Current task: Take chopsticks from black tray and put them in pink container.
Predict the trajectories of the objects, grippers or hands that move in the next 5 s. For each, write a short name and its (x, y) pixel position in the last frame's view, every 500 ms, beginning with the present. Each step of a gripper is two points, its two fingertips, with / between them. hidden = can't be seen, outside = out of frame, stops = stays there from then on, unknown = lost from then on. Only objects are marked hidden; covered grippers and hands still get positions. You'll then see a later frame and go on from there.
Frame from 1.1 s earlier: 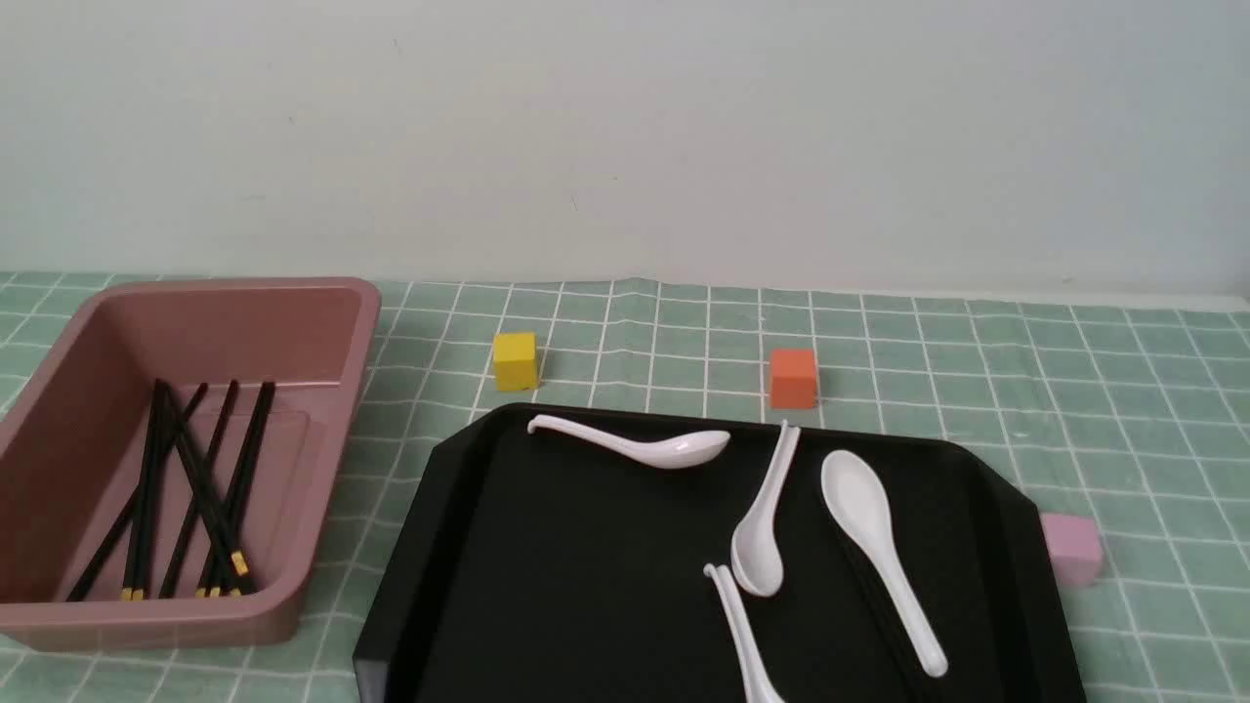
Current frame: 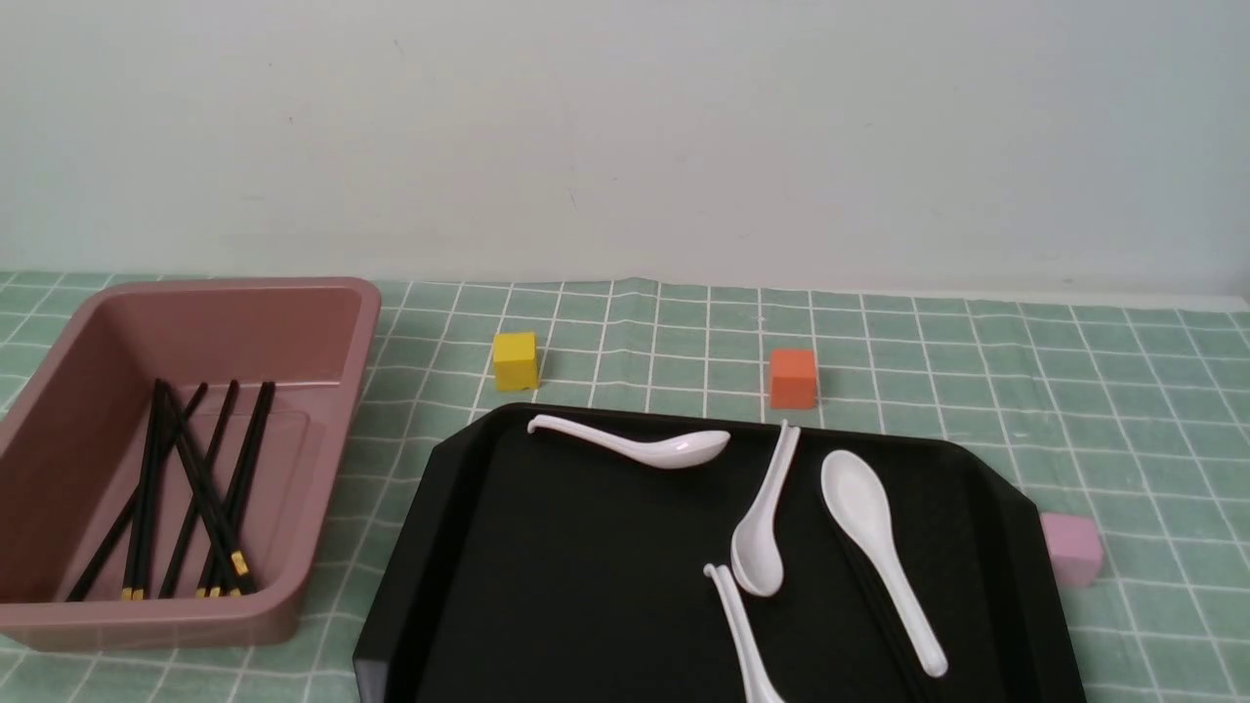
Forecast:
black chopsticks with gold ends: (887, 617) (887, 617) (887, 617) (887, 617) (887, 617) (885, 616) (877, 609) (868, 565) (643, 371) (242, 296) (251, 469)
large white spoon: (877, 549) (877, 549) (877, 549) (877, 549) (877, 549) (877, 549) (889, 549) (951, 554) (957, 564) stops
robot's right gripper: outside outside outside outside outside outside outside outside (728, 416)/(752, 416) (142, 450)/(169, 448) (170, 507)/(218, 496)

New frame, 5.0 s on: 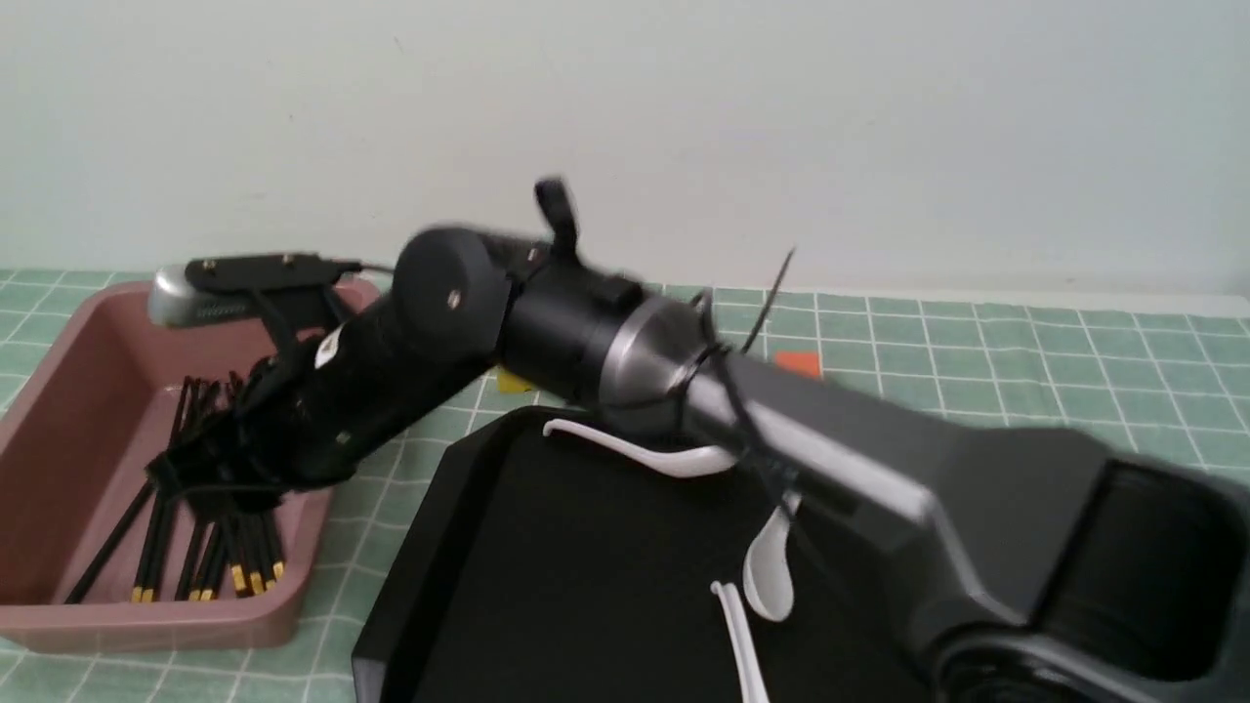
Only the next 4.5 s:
large white spoon: (957, 564) (951, 563) (957, 564) (951, 562) (942, 562) (933, 561) (926, 560) (925, 560) (929, 561) (954, 564)
robot's right gripper: (188, 499)/(233, 487) (527, 78)/(527, 78) outside (1175, 500)/(1176, 498) (1080, 660)/(1083, 656) (1169, 653)/(1175, 648) outside outside stops

